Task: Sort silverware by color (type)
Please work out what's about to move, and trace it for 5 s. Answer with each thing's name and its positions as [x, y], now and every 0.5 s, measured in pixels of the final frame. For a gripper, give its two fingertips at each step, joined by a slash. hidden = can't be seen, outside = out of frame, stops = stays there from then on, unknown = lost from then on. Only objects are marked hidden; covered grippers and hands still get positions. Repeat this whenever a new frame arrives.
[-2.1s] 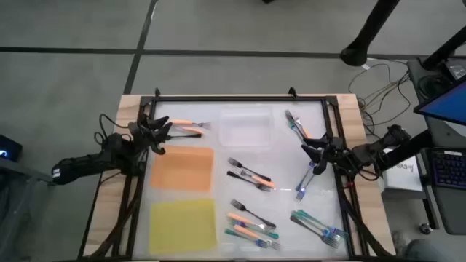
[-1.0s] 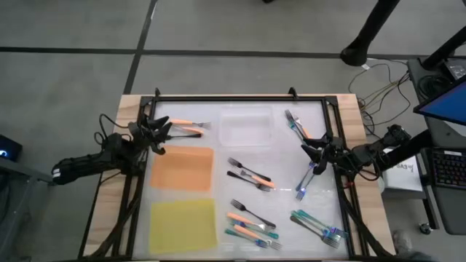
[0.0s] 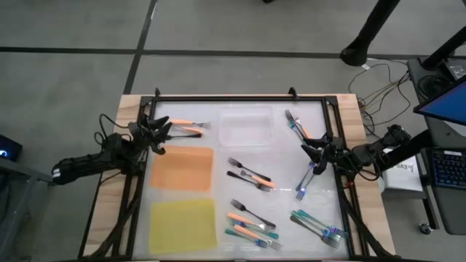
robot's right gripper: [298, 148]/[300, 142] [298, 148]/[300, 142] [298, 148]/[300, 142] [298, 148]/[300, 142] [298, 147]/[300, 142] [303, 143]/[304, 138] [316, 121]/[319, 118] [313, 119]/[318, 116] [305, 114]/[311, 111] [302, 98]/[309, 94] [331, 107]/[338, 105]

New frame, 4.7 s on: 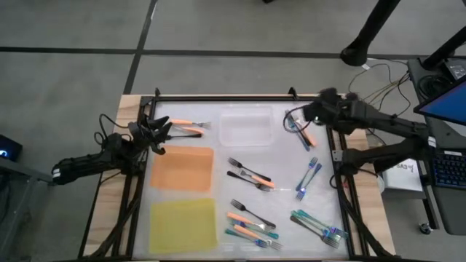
orange-handled fork: [306, 132] [306, 132] [306, 132] [306, 132] [306, 132] [306, 132] [309, 127] [280, 120] [256, 116] [253, 124] [251, 127]
robot's right gripper: [321, 99]/[328, 97] [323, 115]/[330, 112] [310, 123]/[315, 119] [304, 131]/[309, 128] [301, 131]/[306, 128] [302, 131]/[306, 129] [307, 121]/[307, 121] [274, 104]/[274, 104] [254, 115]/[254, 115] [257, 116]/[260, 112] [288, 134]/[292, 131]

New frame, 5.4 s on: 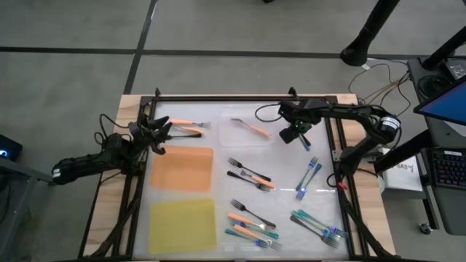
iridescent blue fork: [299, 136] [299, 136] [298, 137] [298, 137] [298, 137] [297, 137] [296, 138] [290, 125] [283, 109] [273, 109] [264, 111]
robot's right gripper: [295, 134]/[299, 132] [297, 135]/[301, 133] [296, 136]/[300, 134] [295, 134]/[299, 132] [292, 135]/[296, 133] [292, 136]/[295, 134] [291, 136]/[293, 135] [290, 130]/[290, 130] [282, 106]/[282, 106] [271, 108]/[271, 108] [260, 109]/[260, 109]

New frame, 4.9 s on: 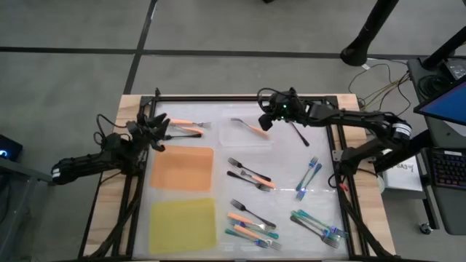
iridescent blue fork: [266, 111] [259, 110] [257, 110] [248, 119] [239, 120] [229, 120] [224, 119] stops
robot's left gripper: [167, 114]/[170, 119] [170, 115]/[172, 118] [172, 115]/[174, 118] [179, 119]/[180, 122] [192, 111]/[195, 114] [208, 109]/[212, 113] [210, 107]/[214, 112] [211, 107]/[215, 112] [217, 107]/[219, 111] stops
robot's right gripper: [262, 109]/[262, 109] [254, 106]/[254, 106] [253, 106]/[253, 106] [246, 115]/[246, 115] [236, 114]/[237, 114] [227, 113]/[227, 113] [222, 112]/[222, 112] [221, 113]/[221, 113] [219, 117]/[219, 117] [220, 117]/[220, 117] [221, 118]/[223, 114]

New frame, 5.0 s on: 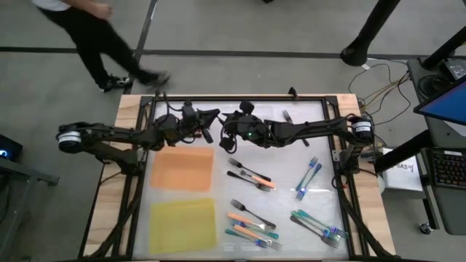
iridescent blue fork: [221, 121] [210, 124] [189, 143] [183, 153] [182, 159] [188, 162] [198, 160] [195, 164] stops
robot's left gripper: [219, 110]/[219, 110] [209, 114]/[209, 114] [189, 133]/[189, 133] [182, 143]/[182, 143] [182, 146]/[185, 148] [184, 160]/[186, 163] [179, 162]/[180, 163] [184, 159]/[185, 160] [188, 158]/[188, 159] stops
robot's right gripper: [221, 118]/[223, 114] [240, 122]/[244, 116] [248, 129]/[252, 123] [249, 130]/[253, 124] [249, 130]/[253, 124] [250, 130]/[254, 124] [250, 130]/[254, 124] [258, 133]/[262, 128] [282, 125]/[287, 122] [291, 128]/[296, 125] [293, 125]/[297, 124]

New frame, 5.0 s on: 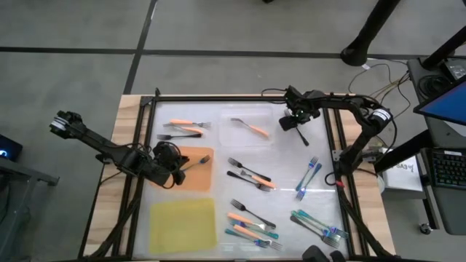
black fork: [296, 128] [293, 121] [288, 104] [258, 124] [240, 139] [236, 144] [233, 147] [232, 148] [232, 146] [229, 140] [217, 159]
robot's left gripper: [188, 158]/[189, 159] [188, 156]/[189, 157] [191, 144]/[192, 145] [200, 142]/[203, 145] [213, 140]/[221, 148] [213, 137]/[221, 144] [218, 138]/[226, 145] [220, 135]/[226, 141] [225, 139]/[225, 139] [223, 136]/[223, 137] [213, 148]/[213, 148]
robot's right gripper: [293, 125]/[297, 124] [294, 125]/[294, 125] [284, 102]/[284, 102] [255, 122]/[255, 122] [237, 133]/[237, 133] [232, 137]/[232, 137] [230, 140]/[230, 140] [229, 142]/[229, 142] [229, 143]/[229, 143] [234, 140]/[236, 135] [259, 144]/[262, 139]

